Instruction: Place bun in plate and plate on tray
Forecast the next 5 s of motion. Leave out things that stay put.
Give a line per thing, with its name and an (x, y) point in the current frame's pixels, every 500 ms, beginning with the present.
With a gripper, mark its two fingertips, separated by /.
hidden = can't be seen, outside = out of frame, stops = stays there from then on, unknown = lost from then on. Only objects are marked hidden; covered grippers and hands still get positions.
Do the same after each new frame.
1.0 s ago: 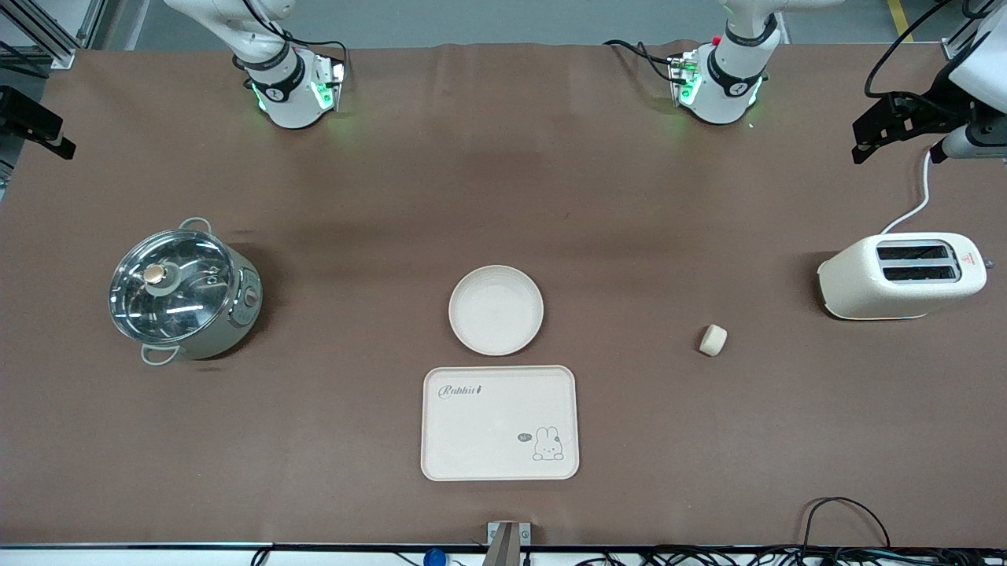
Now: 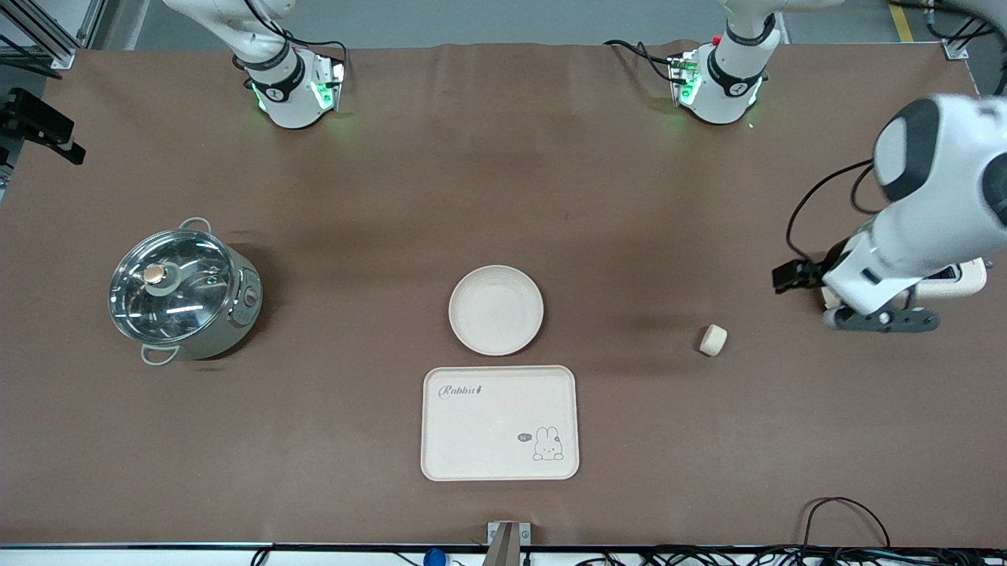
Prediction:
small white bun: (713, 340) (713, 340) (713, 341) (711, 344) (683, 343) (626, 335) hidden hidden (510, 296) (510, 299) (518, 316)
robot's left gripper: (780, 289)/(835, 290) (723, 325)/(768, 328) (699, 336)/(739, 339) (707, 339)/(723, 341) (676, 339)/(679, 338) (565, 317)/(571, 316) (493, 297)/(503, 295) (484, 318)/(519, 307) (574, 358)/(616, 339) (721, 320)/(780, 301) (825, 241)/(897, 232)
robot's right gripper: (9, 160)/(81, 159) (16, 179)/(87, 178) (32, 190)/(102, 188) (152, 245)/(207, 240) (267, 291)/(311, 289) (351, 316)/(391, 318) (397, 319)/(435, 322) (426, 303)/(462, 307) (444, 307)/(462, 309) (450, 310)/(454, 311) (456, 311)/(458, 311)

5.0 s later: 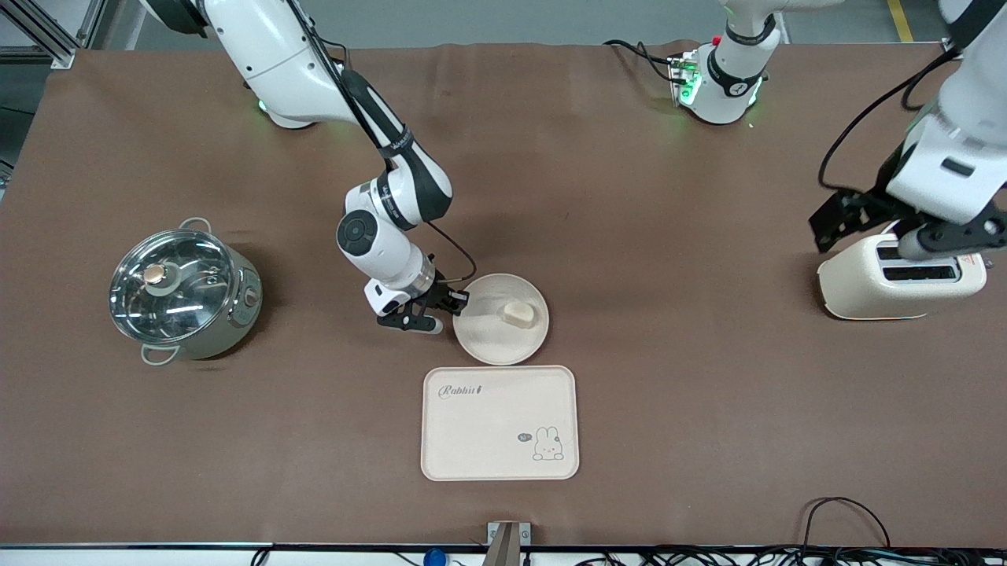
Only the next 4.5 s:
small white bun: (518, 314) (515, 344) (512, 373) (507, 401) (503, 421) stops
round cream plate: (500, 319) (497, 348) (493, 376) (488, 404) (485, 424) stops
robot's left gripper: (821, 247)/(893, 237) (856, 178)/(923, 172) (838, 186)/(904, 183) (839, 187)/(909, 182) (840, 186)/(910, 182) (837, 181)/(906, 178) (834, 176)/(903, 173) (836, 171)/(905, 169) stops
robot's right gripper: (456, 312)/(457, 312) (447, 321)/(448, 322) (450, 369)/(452, 370) (445, 407)/(447, 408) (438, 412)/(445, 413) (422, 408)/(451, 418) (342, 389)/(382, 395) (219, 330)/(271, 337) (124, 246)/(178, 252) (67, 187)/(128, 191)

